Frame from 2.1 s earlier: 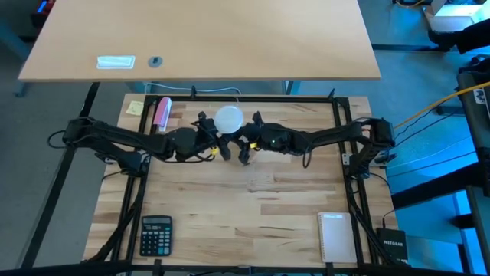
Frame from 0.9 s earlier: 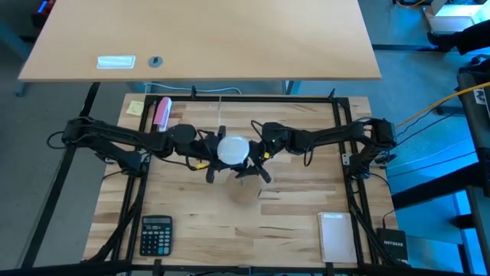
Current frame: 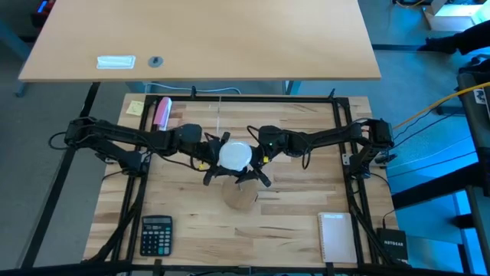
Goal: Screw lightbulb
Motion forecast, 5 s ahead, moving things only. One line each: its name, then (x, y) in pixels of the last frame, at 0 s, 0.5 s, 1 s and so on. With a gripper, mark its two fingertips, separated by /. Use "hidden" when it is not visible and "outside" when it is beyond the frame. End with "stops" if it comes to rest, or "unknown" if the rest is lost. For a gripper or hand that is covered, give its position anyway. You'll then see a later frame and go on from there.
white lightbulb: (235, 156) (228, 151) (227, 144) (226, 138) (226, 132) (227, 127) (227, 122) (227, 120) (227, 120) (230, 123) (230, 136)
lamp with wooden base and black socket: (240, 184) (238, 178) (236, 171) (233, 164) (232, 158) (232, 154) (231, 150) (231, 149) (231, 149) (232, 151) (235, 163)
robot's left gripper: (243, 162)/(240, 173) (234, 155)/(232, 166) (229, 147)/(228, 158) (211, 131)/(213, 142) (221, 135)/(225, 145) (224, 144)/(227, 158) (213, 131)/(223, 142) (225, 119)/(236, 130) (230, 118)/(237, 126) (234, 124)/(239, 130) (236, 141)/(238, 149)
robot's right gripper: (233, 181)/(229, 174) (231, 174)/(228, 167) (228, 165)/(227, 158) (227, 161)/(226, 154) (224, 144)/(225, 136) (225, 143)/(226, 135) (225, 139)/(227, 132) (225, 139)/(227, 131) (225, 139)/(227, 131) (225, 141)/(226, 134) (227, 158)/(225, 151)

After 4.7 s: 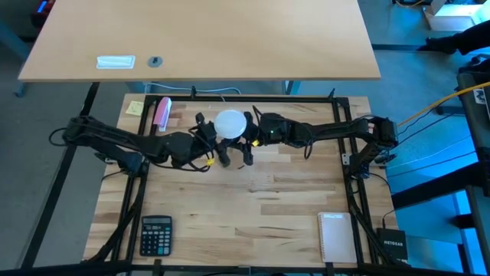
white lightbulb: (230, 124) (229, 145) (229, 153) (227, 150) (225, 149) (227, 147) (227, 131) (224, 131) (222, 134) (215, 131) (211, 129)
lamp with wooden base and black socket: (232, 153) (237, 170) (238, 177) (237, 173) (236, 170) (234, 168) (230, 155) (226, 155) stops
robot's left gripper: (233, 127)/(237, 134) (238, 151)/(239, 159) (240, 156)/(238, 164) (236, 141)/(236, 160) (233, 144)/(232, 163) (236, 149)/(236, 157) (232, 129)/(235, 136) (228, 129)/(232, 136) (225, 134)/(227, 140) (221, 134)/(224, 140) (216, 128)/(219, 135)
robot's right gripper: (225, 144)/(225, 137) (231, 171)/(227, 164) (231, 178)/(228, 171) (229, 170)/(227, 162) (228, 167)/(226, 159) (227, 165)/(226, 157) (227, 141)/(229, 133) (222, 148)/(224, 141) (215, 152)/(217, 145) (222, 157)/(225, 141) (218, 154)/(222, 140)

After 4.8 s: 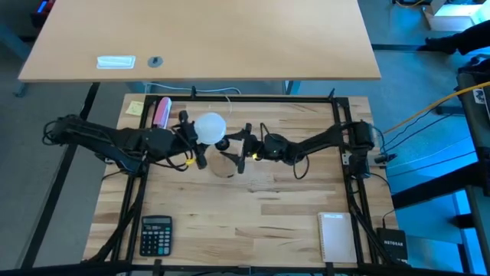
lamp with wooden base and black socket: (224, 158) (224, 158) (224, 158) (222, 154) (221, 151) (219, 150) (218, 150) (217, 150) (217, 150) (218, 152) (220, 156)
robot's right gripper: (219, 152)/(223, 137) (218, 153)/(222, 139) (219, 150)/(221, 143) (220, 144)/(223, 138) (217, 142)/(221, 135) (216, 141)/(220, 136) (215, 142)/(217, 139) (213, 148)/(218, 138) (209, 144)/(213, 133) (210, 141)/(213, 134) (208, 145)/(211, 138)

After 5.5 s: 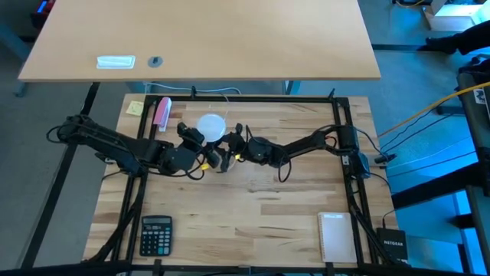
white lightbulb: (211, 128) (215, 132) (217, 140) (215, 145) (216, 149) (221, 154) (223, 152) (224, 136) (228, 138) (229, 139) (229, 151)
lamp with wooden base and black socket: (219, 155) (218, 158) (216, 169) (215, 171) (214, 175) (212, 181) (215, 180) (223, 165) (228, 163) stops
robot's left gripper: (213, 129)/(218, 133) (218, 135)/(221, 140) (218, 144)/(221, 150) (220, 150)/(222, 157) (221, 147)/(223, 154) (225, 160)/(225, 168) (222, 143)/(224, 150) (220, 135)/(223, 142) (225, 141)/(228, 148) (225, 141)/(228, 148) (225, 151)/(226, 158)
robot's right gripper: (209, 142)/(212, 135) (208, 148)/(210, 141) (207, 161)/(208, 153) (208, 171)/(207, 163) (210, 171)/(207, 162) (207, 184)/(202, 176) (205, 166)/(204, 157) (217, 156)/(218, 149) (221, 160)/(223, 151) (239, 154)/(241, 133) (244, 160)/(243, 139)

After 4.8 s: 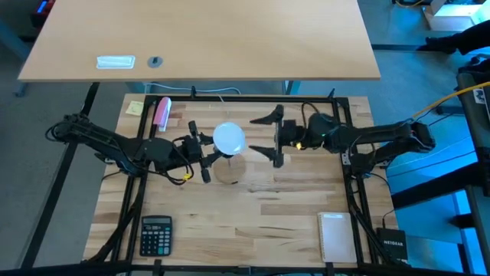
white lightbulb: (229, 139) (229, 169) (227, 188) (228, 188) (229, 189) (228, 189) (228, 189) (230, 190) (225, 181) (216, 165) (207, 149)
robot's left gripper: (227, 141)/(229, 148) (221, 169)/(222, 176) (217, 186)/(217, 193) (216, 187)/(216, 193) (219, 187)/(220, 193) (219, 187)/(219, 196) (220, 186)/(220, 197) (225, 188)/(224, 197) (226, 189)/(225, 195) (223, 172)/(223, 179) (216, 146)/(218, 155)
robot's right gripper: (248, 146)/(249, 123) (244, 183)/(243, 162) (254, 192)/(253, 171) (253, 191)/(253, 171) (253, 191)/(253, 171) (253, 191)/(253, 171) (253, 191)/(253, 171) (253, 191)/(253, 171) (253, 191)/(253, 171) (253, 189)/(253, 169) (242, 165)/(244, 147)

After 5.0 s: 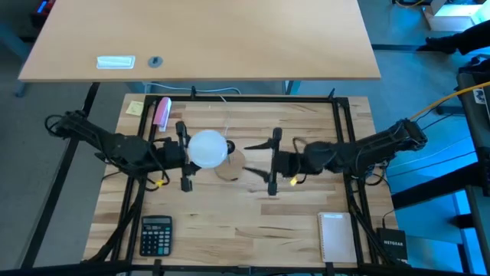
white lightbulb: (207, 149) (220, 156) (218, 158) (214, 153) (204, 138) (198, 131) (198, 131) (201, 132) (210, 132) (222, 131) (224, 130)
robot's left gripper: (216, 146)/(218, 155) (226, 152)/(227, 161) (233, 154)/(234, 163) (226, 149)/(227, 158) (213, 132)/(215, 140) (211, 129)/(213, 137) (211, 129)/(213, 137) (211, 130)/(213, 137) (219, 132)/(222, 139) (229, 129)/(233, 135) (228, 129)/(233, 135)
robot's right gripper: (242, 165)/(244, 147) (235, 159)/(235, 158) (232, 160)/(232, 160) (241, 147)/(242, 140) (247, 154)/(248, 141) (232, 163)/(233, 152) (222, 152)/(224, 141) (218, 158)/(219, 147) (218, 153)/(219, 146) (219, 144)/(222, 137) (219, 143)/(222, 136)

